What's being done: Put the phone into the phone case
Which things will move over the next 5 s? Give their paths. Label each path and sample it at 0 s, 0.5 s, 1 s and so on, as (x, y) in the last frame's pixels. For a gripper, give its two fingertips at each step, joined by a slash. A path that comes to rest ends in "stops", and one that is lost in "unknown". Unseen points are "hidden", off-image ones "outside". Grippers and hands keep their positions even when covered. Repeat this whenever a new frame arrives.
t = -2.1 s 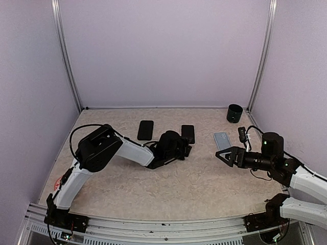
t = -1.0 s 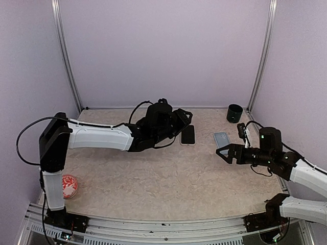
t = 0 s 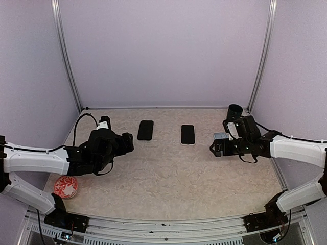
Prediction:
robot's left gripper: (111, 141)/(131, 136) (103, 145)/(121, 138) (96, 139)/(112, 128) (97, 134)/(113, 123) (96, 139)/(112, 129) (98, 139)/(113, 129) (100, 133)/(115, 124) (103, 138)/(117, 130) (101, 137)/(115, 129) (103, 136)/(114, 130) (107, 136)/(117, 131)
robot's right gripper: (210, 148)/(228, 147) (195, 150)/(213, 146) (189, 148)/(207, 145) (187, 146)/(205, 142) (188, 143)/(205, 139) (190, 142)/(207, 138) (191, 145)/(208, 140) (191, 141)/(210, 136) (190, 142)/(210, 137) (189, 142)/(210, 137) (190, 139)/(211, 135)

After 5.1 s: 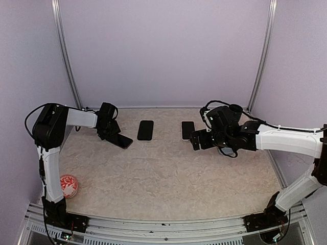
bare black phone: (120, 140) (129, 143) (133, 146) (140, 153) (151, 158) stops
robot's left gripper: (107, 136)/(117, 131) (116, 138)/(127, 135) (119, 141)/(130, 139) (125, 150)/(137, 148) (134, 157)/(146, 155) (132, 162)/(146, 158) (121, 168)/(140, 164) stops
robot's right gripper: (190, 139)/(211, 135) (192, 138)/(213, 134) (195, 138)/(215, 135) (197, 141)/(217, 138) (201, 143)/(221, 140) (199, 152)/(216, 146) (181, 164)/(191, 148) (169, 163)/(174, 146) (164, 166)/(167, 148) (163, 169)/(165, 152) (160, 168)/(162, 153)

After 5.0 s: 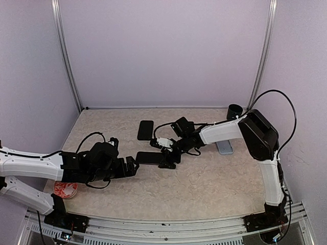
bare black phone: (151, 158) (151, 158) (152, 159) (156, 163) (156, 160) (152, 163) (152, 166) (152, 168) (154, 168) (156, 168) (148, 166)
robot's left gripper: (119, 169)/(138, 165) (119, 169)/(138, 165) (114, 172)/(132, 167) (114, 168)/(128, 161) (121, 167)/(134, 161) (130, 166)/(142, 162) (141, 168)/(148, 167) (145, 171)/(149, 170) (147, 171)/(149, 171) (150, 171)/(151, 171) (143, 170)/(144, 170)
robot's right gripper: (160, 168)/(162, 153) (159, 166)/(161, 154) (160, 166)/(163, 154) (164, 171)/(167, 158) (164, 169)/(167, 154) (162, 175)/(164, 157) (162, 177)/(165, 159) (162, 180)/(164, 161) (164, 180)/(166, 161) (166, 181)/(168, 160) (168, 172)/(176, 146)

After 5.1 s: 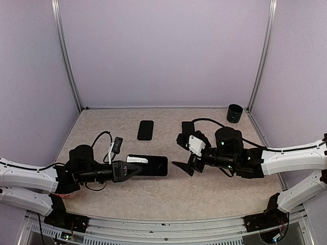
bare black phone: (147, 165) (144, 166) (144, 168) (144, 170) stops
light blue phone case: hidden (223, 143) (223, 143) (223, 143) (221, 144) (219, 144) (218, 147) (212, 157) (206, 167) (200, 169) (189, 168)
robot's left gripper: (140, 169)/(141, 169) (138, 169)/(138, 169) (138, 171)/(139, 172) (139, 173)/(139, 173) stops
robot's right gripper: (173, 162)/(184, 138) (204, 127)/(219, 119) (219, 134)/(233, 134) (222, 142)/(237, 141) (225, 145)/(237, 145) (227, 149)/(231, 149) (230, 154)/(230, 154) (222, 164)/(222, 164) (217, 175)/(219, 175) (202, 179)/(209, 179) (182, 178)/(191, 177)

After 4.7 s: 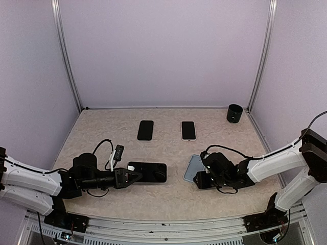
bare black phone: (147, 172) (145, 169) (144, 168) (144, 171) (144, 171) (144, 171) (144, 171) (142, 170) (138, 168) (136, 169) (135, 169)
light blue phone case: (196, 169) (184, 167) (183, 167) (183, 167) (183, 167) (183, 167) (182, 168) (183, 169) (183, 169) (183, 168) (182, 166)
robot's left gripper: (141, 175)/(141, 175) (139, 172)/(140, 172) (138, 172)/(138, 172) (138, 175)/(138, 175) (138, 175)/(138, 175) (137, 174)/(138, 174) (138, 174)/(138, 174) (137, 175)/(138, 175) (133, 171)/(134, 171) (130, 173)/(131, 172) (130, 172)/(130, 172)
robot's right gripper: (194, 180)/(202, 179) (176, 180)/(187, 178) (187, 164)/(201, 159) (191, 156)/(202, 151) (191, 159)/(198, 156) (193, 158)/(195, 157) (200, 164)/(202, 163) (194, 167)/(197, 167) (181, 178)/(185, 176) (174, 182)/(177, 179) (171, 173)/(176, 170)

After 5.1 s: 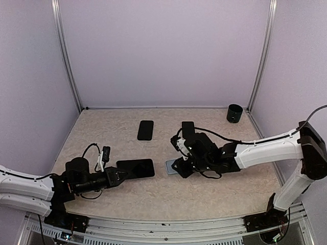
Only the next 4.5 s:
bare black phone: (135, 169) (142, 168) (148, 167) (151, 166) (152, 165) (154, 163) (167, 161) (171, 165) stops
light blue phone case: (182, 166) (182, 166) (182, 165) (180, 167) (174, 170) (170, 172) stops
robot's left gripper: (130, 172)/(131, 172) (141, 168)/(142, 167) (147, 170)/(148, 170) (145, 167)/(146, 167) (143, 164)/(144, 164) (150, 167)/(151, 166) (162, 164)/(163, 164) (166, 167)/(167, 166) stops
robot's right gripper: (173, 166)/(179, 163) (193, 155)/(206, 152) (190, 158)/(202, 157) (186, 159)/(196, 158) (180, 169)/(190, 168) (182, 164)/(195, 163) (190, 162)/(205, 163) (194, 160)/(208, 161) (193, 165)/(207, 166) (186, 171)/(201, 172)

